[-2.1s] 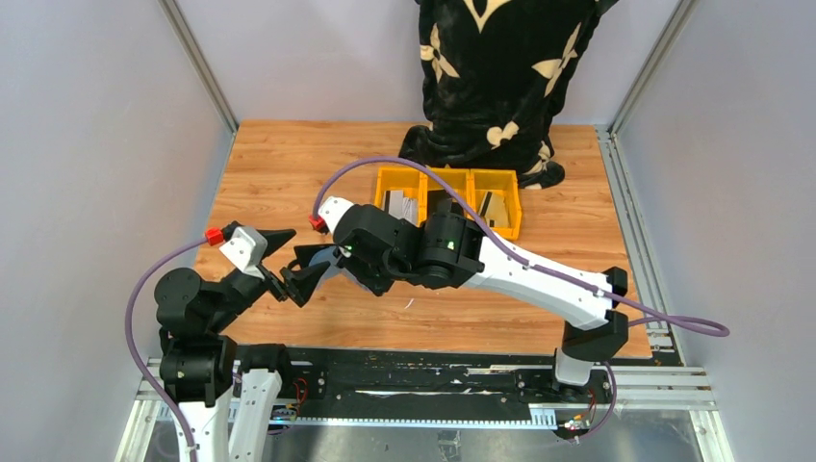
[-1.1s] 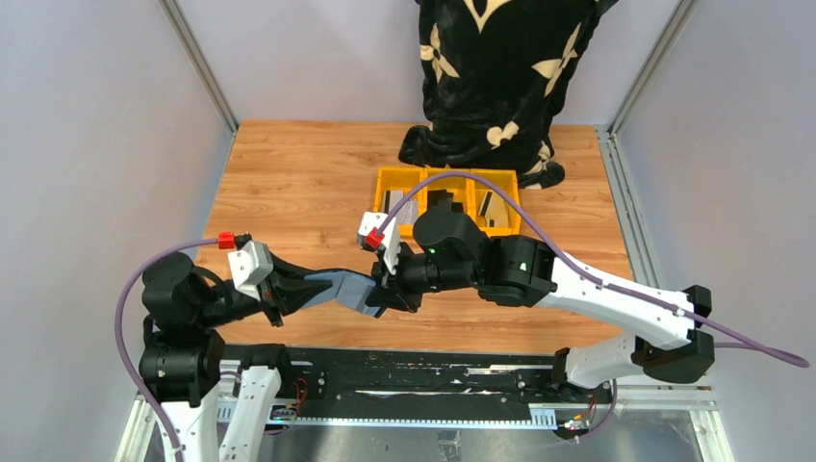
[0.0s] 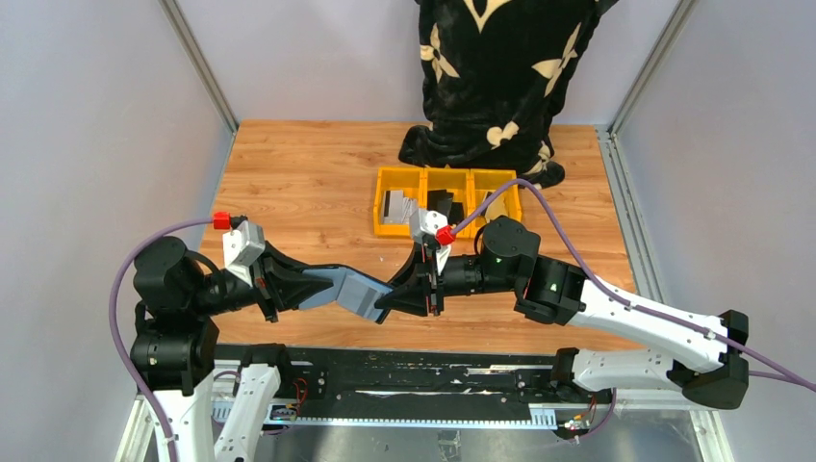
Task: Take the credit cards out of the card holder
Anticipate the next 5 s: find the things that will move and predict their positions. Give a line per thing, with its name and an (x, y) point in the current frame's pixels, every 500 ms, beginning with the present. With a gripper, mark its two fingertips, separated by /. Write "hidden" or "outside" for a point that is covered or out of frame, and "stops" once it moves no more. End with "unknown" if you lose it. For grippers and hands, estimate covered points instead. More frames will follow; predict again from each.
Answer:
blue and black card holder: (345, 292) (344, 291) (341, 289) (340, 282) (343, 278) (336, 275) (311, 277) (331, 281) (347, 286) (350, 281) (351, 273)
black credit card: hidden hidden hidden hidden hidden hidden hidden hidden (367, 292) (368, 285) (369, 275)
robot's left gripper: (333, 279)/(333, 279) (333, 280)/(333, 280) (332, 279)/(332, 279) (332, 276)/(332, 276) (332, 276)/(332, 276) (317, 254)/(338, 298) (303, 246)/(330, 285) (310, 258)/(327, 286) (330, 270)/(335, 286) (334, 280)/(336, 290) (336, 285)/(337, 286)
robot's right gripper: (374, 304)/(374, 297) (378, 308)/(378, 301) (374, 301)/(374, 295) (367, 288)/(374, 265) (358, 285)/(366, 264) (332, 266)/(334, 264) (315, 268)/(316, 267) (352, 282)/(353, 280) (363, 287)/(364, 286) (366, 292)/(366, 290) (366, 297)/(367, 294)

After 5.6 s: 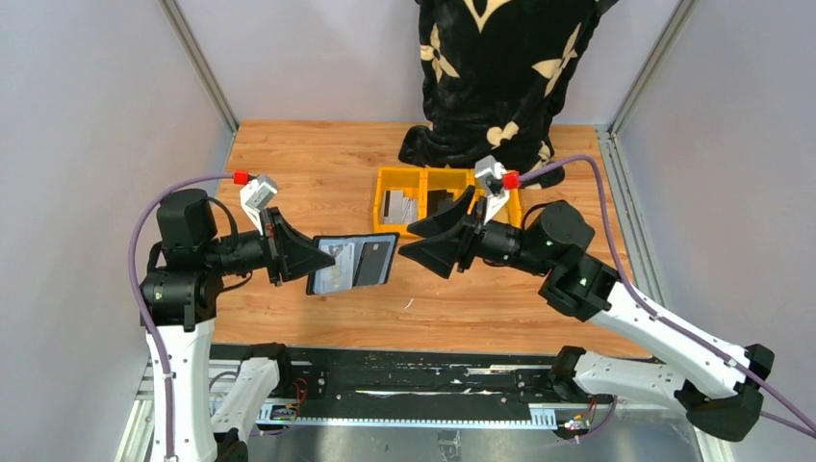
blue and black card holder: (352, 263) (351, 265) (350, 267) (349, 269) (347, 271) (348, 271) (345, 265) (342, 257) (338, 250) stops
white credit card: (335, 267) (337, 269) (338, 271) (339, 273) (345, 277) (352, 277) (361, 272) (370, 265) (379, 257) (391, 214) (397, 198)
black credit card: (371, 263) (371, 265) (372, 268) (372, 270) (372, 274) (375, 274) (372, 266) (367, 257) (361, 248) (357, 242) (357, 242)
robot's left gripper: (335, 257)/(335, 258) (336, 254)/(336, 255) (338, 260)/(338, 261) (338, 261)/(338, 262) (338, 261)/(338, 263) (336, 260)/(336, 260) (335, 256)/(335, 256) (334, 254)/(334, 254) (331, 246)/(331, 246) (324, 237)/(324, 237) (326, 241)/(326, 241)
robot's right gripper: (397, 248)/(404, 229) (357, 278)/(358, 263) (352, 279)/(351, 271) (352, 277)/(352, 277) (357, 281)/(357, 281) (366, 281)/(366, 281) (359, 282)/(358, 280) (358, 275)/(356, 273) (373, 265)/(373, 265) (405, 205)/(405, 205) (393, 198)/(393, 198)

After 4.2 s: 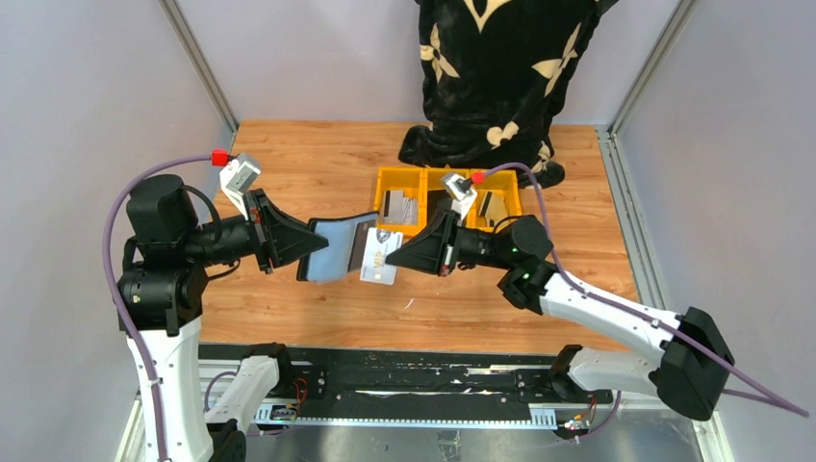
blue and black card holder: (337, 248) (333, 245) (334, 246) (336, 248) (338, 249) (340, 242) (342, 235) (343, 237) (343, 257) (343, 275) (338, 288)
white credit card: (381, 255) (395, 196) (397, 199) (399, 204) (402, 208) (402, 208) (402, 208) (402, 208) hidden hidden hidden
black credit card: (360, 245) (356, 241) (357, 243) (359, 245) (361, 246) (364, 239) (367, 230) (367, 231) (361, 248) (355, 264) (349, 275)
robot's left gripper: (328, 240)/(328, 240) (325, 238)/(325, 238) (327, 241)/(327, 241) (327, 243)/(327, 243) (327, 244)/(327, 244) (327, 236)/(327, 236) (326, 227)/(326, 227) (327, 228)/(327, 228) (311, 213)/(331, 244) (314, 225)/(334, 264) (337, 255)/(342, 285)
robot's right gripper: (386, 257)/(386, 257) (398, 196)/(398, 196) (392, 201)/(392, 201) (388, 202)/(391, 202) (379, 176)/(398, 175) (385, 214)/(394, 203) (394, 252)/(381, 233) (374, 247)/(359, 229) (376, 244)/(376, 243) (360, 279)/(361, 277) (357, 296)/(357, 294)

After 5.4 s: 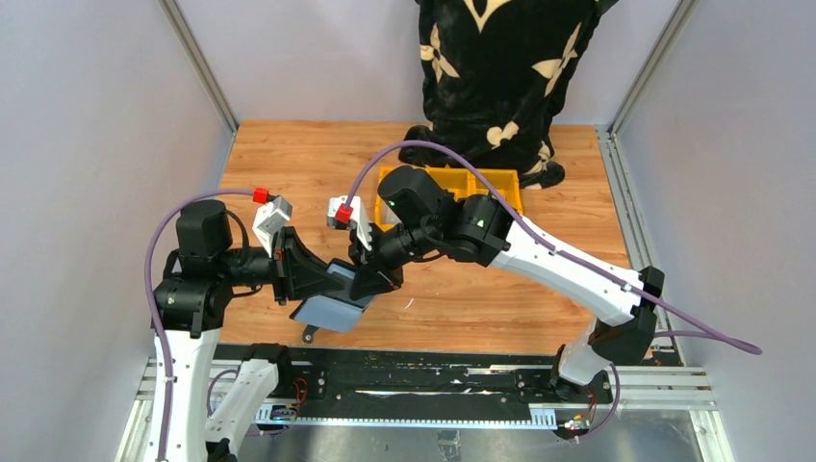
blue and black card holder: (334, 297) (335, 273) (345, 263) (361, 267) (376, 283) (379, 297) (375, 289) (370, 270) (367, 260) (364, 251) (361, 254)
black credit card: (344, 285) (348, 264) (350, 253) (357, 256) (364, 272) (363, 286) (360, 280) (358, 263) (356, 256) (353, 248) (350, 252)
robot's left gripper: (345, 280)/(345, 281) (341, 259)/(342, 259) (341, 240)/(341, 240) (340, 239)/(348, 261) (350, 248)/(360, 277) (357, 283)/(359, 293) (362, 300)/(362, 303) (360, 275)/(361, 276) (362, 250)/(363, 251) (361, 256)/(362, 256) (359, 259)/(360, 260)
robot's right gripper: (350, 296)/(350, 293) (363, 293)/(365, 265) (365, 250)/(365, 249) (370, 244)/(370, 244) (372, 269)/(372, 269) (366, 284)/(366, 284) (363, 289)/(363, 289) (381, 258)/(389, 238) (367, 260)/(372, 252) (365, 260)/(367, 255) (365, 253)/(368, 249)

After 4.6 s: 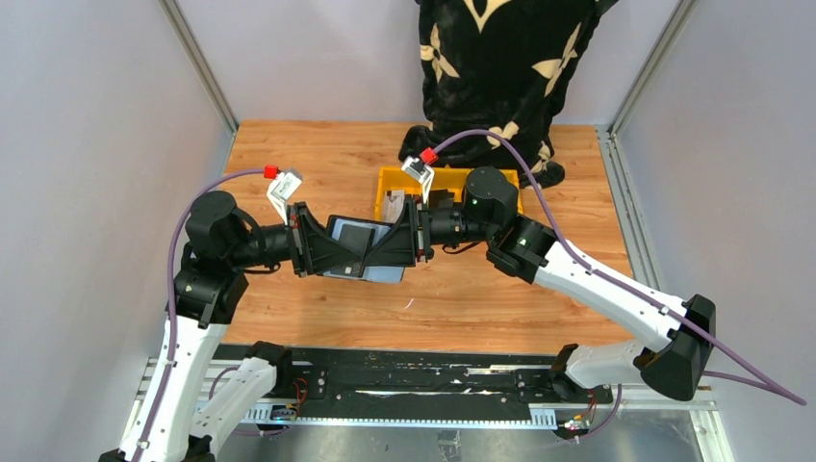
blue and black card holder: (363, 250) (360, 255) (368, 278) (371, 282) (376, 292) (375, 295) (369, 293) (363, 268) (359, 263) (367, 262) (367, 263)
black credit card: (353, 248) (349, 254) (348, 276) (351, 281) (358, 293) (358, 298) (353, 295) (356, 271) stops
robot's left gripper: (361, 256)/(361, 257) (357, 263)/(357, 264) (355, 283)/(355, 284) (356, 281)/(356, 282) (356, 289)/(354, 301) (357, 292)/(356, 301) (357, 301)/(356, 302) (359, 272)/(359, 272) stops
robot's right gripper: (365, 259)/(367, 254) (366, 249)/(371, 242) (366, 251)/(368, 222) (356, 256)/(356, 256) (367, 273)/(367, 273) (361, 277)/(361, 277) (358, 275)/(355, 265) (388, 240)/(392, 229) (373, 259)/(375, 253) (387, 256)/(390, 247) (374, 262)/(376, 255)

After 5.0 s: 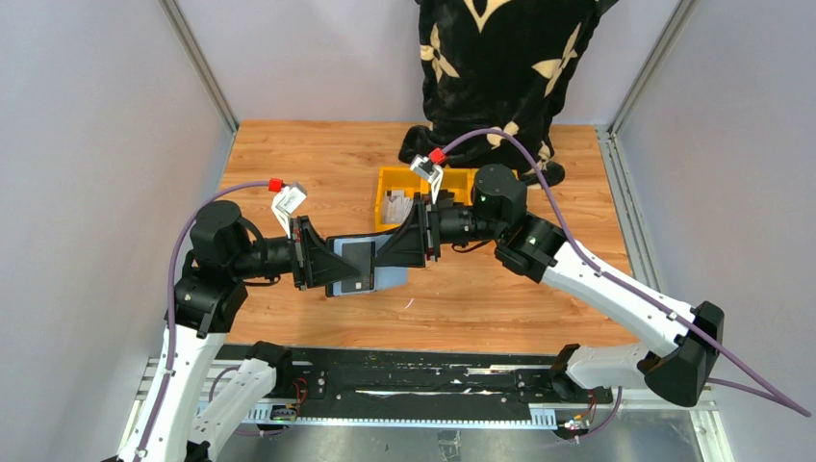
blue and black card holder: (367, 263) (367, 265) (367, 276) (367, 281) (366, 277) (365, 273) stops
black credit card: (358, 265) (356, 268) (353, 280) (361, 283) (362, 281) (363, 277) (364, 274) (368, 273) (370, 272) (373, 270) (407, 253)
robot's left gripper: (361, 269)/(361, 269) (360, 270)/(361, 271) (359, 280)/(358, 286) (357, 288)/(357, 290) (358, 286)/(358, 286) (358, 282)/(358, 283) (359, 279)/(359, 280) (358, 279)/(358, 281) (357, 280)/(357, 283) (359, 274)/(358, 276) (358, 272)/(358, 274)
robot's right gripper: (375, 262)/(377, 255) (366, 262)/(367, 259) (364, 268)/(364, 268) (374, 273)/(374, 273) (379, 273)/(379, 273) (379, 274)/(379, 272) (377, 272)/(377, 272) (381, 270)/(381, 270) (388, 269)/(388, 269) (381, 272)/(381, 270) (412, 257)/(412, 257)

